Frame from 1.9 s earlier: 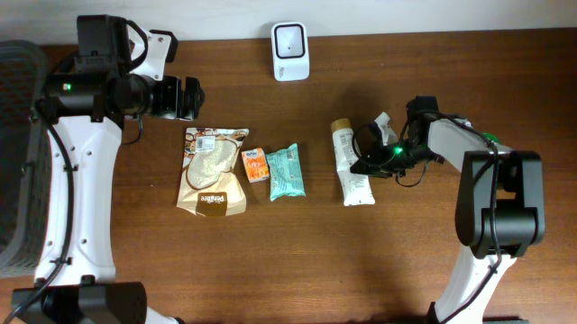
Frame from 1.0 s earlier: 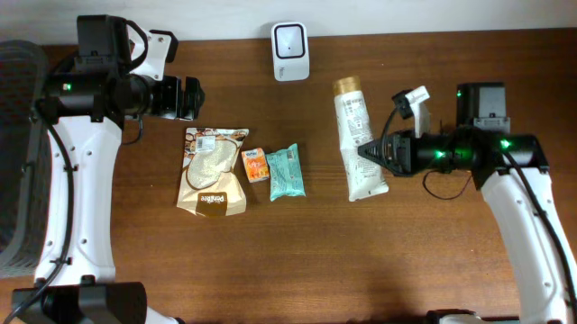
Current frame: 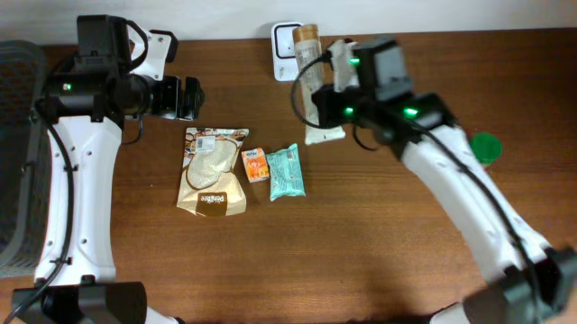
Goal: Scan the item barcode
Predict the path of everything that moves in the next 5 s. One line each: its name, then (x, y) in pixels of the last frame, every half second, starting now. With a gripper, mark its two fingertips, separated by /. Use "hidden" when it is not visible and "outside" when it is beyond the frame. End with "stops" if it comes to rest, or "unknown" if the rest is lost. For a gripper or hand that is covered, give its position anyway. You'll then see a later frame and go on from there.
white tube with gold cap: (316, 87) (316, 55) (315, 33) (315, 48) (327, 57) (338, 66) (379, 137) (422, 166) (444, 172) (449, 176) (452, 176)
robot's right gripper: (319, 95)/(319, 95) (324, 50)/(324, 50) (323, 49)/(323, 48) (322, 55)/(322, 55) (309, 60)/(309, 60) (335, 63)/(335, 63) (382, 149)/(382, 149) (424, 180)/(424, 180) (432, 178)/(452, 185) (367, 140)/(388, 146) (280, 155)/(298, 156)

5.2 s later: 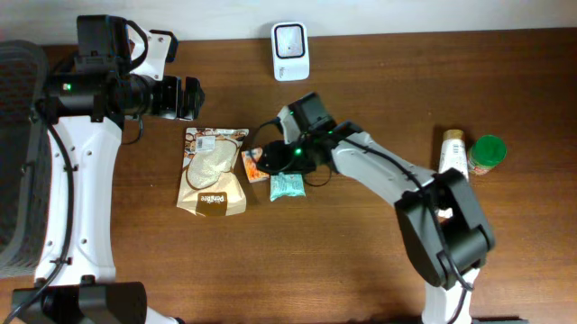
teal wipes packet: (286, 172) (293, 170) (300, 168) (307, 167) (307, 167) (301, 165) (294, 165) (303, 138) (326, 114) (317, 60) (307, 26)
robot's right gripper: (258, 163)/(275, 164) (256, 184)/(273, 185) (290, 179)/(309, 180) (327, 149)/(346, 154) (318, 159)/(334, 163) (311, 162)/(319, 166) (307, 163)/(308, 164) (322, 131)/(323, 131) (347, 121)/(347, 121) (332, 65)/(332, 65) (322, 32)/(322, 31)

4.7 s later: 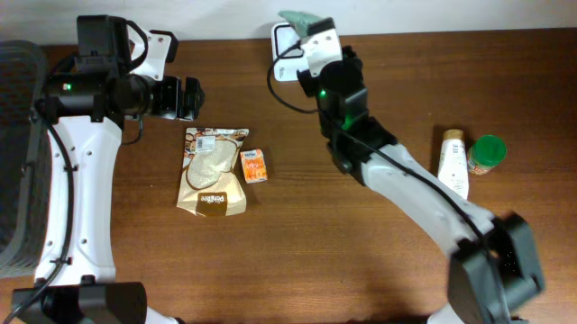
teal wipes packet: (307, 24) (307, 27) (310, 16) (305, 31) (300, 47) (345, 87) (390, 128) (427, 131) (461, 125) (473, 116) (475, 121)
robot's right gripper: (327, 37)/(327, 37) (314, 32)/(315, 32) (316, 20)/(316, 20) (308, 26)/(308, 26) (301, 44)/(301, 44) (322, 50)/(322, 50) (401, 126)/(401, 126) (457, 140)/(457, 140) (477, 141)/(478, 141) (478, 130)/(488, 138) (444, 99)/(464, 110)

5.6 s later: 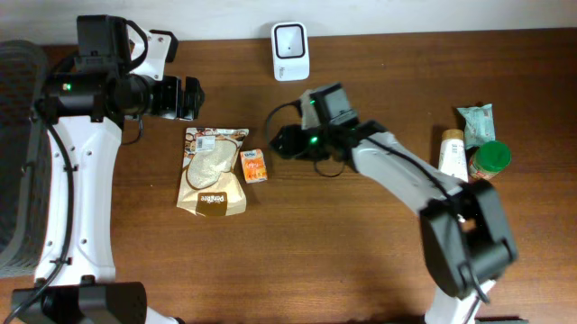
small orange tissue pack: (253, 166) (253, 166) (253, 166) (267, 169) (289, 175) hidden (300, 167) (302, 165) (290, 172) (284, 177) (288, 177)
robot's right gripper: (272, 144)/(288, 146) (260, 159)/(276, 162) (255, 166)/(269, 168) (260, 172)/(261, 172) (291, 171)/(303, 167) (282, 178)/(288, 177) (301, 188)/(305, 188) (324, 155)/(329, 155) (285, 159)/(293, 158) (260, 148)/(271, 148) (258, 182)/(270, 182)

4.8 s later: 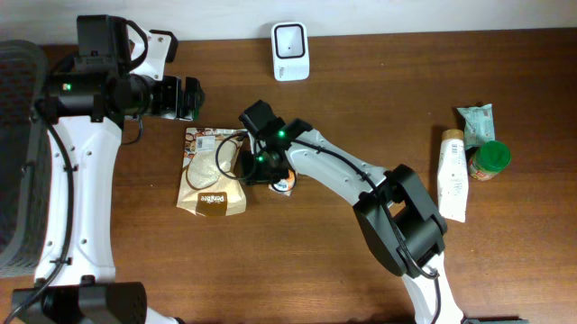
small orange tissue pack: (283, 178) (297, 176) (297, 174) (296, 174) (295, 174) (297, 156) (324, 120) (327, 105) hidden hidden hidden
robot's right gripper: (243, 176)/(254, 176) (270, 183)/(281, 182) (304, 155)/(315, 155) (300, 175)/(310, 175) (298, 181)/(302, 182) (295, 171)/(295, 171) (334, 125)/(334, 125) (335, 123)/(335, 123) (322, 52)/(323, 52) (317, 22)/(318, 22) (306, 43)/(306, 43)

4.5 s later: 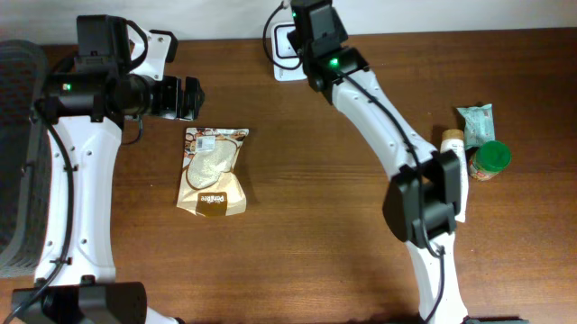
small orange tissue pack: hidden hidden hidden hidden (320, 95) (372, 158) (421, 179) stops
robot's right gripper: (318, 21)/(319, 21) (307, 41)/(307, 41) (301, 42)/(302, 42) (302, 39)/(302, 39) (333, 108)/(334, 108) (382, 165)/(383, 165) (423, 188)/(433, 189) (378, 139)/(409, 150) (255, 126)/(282, 128) (225, 144)/(249, 143) (223, 148)/(245, 148)

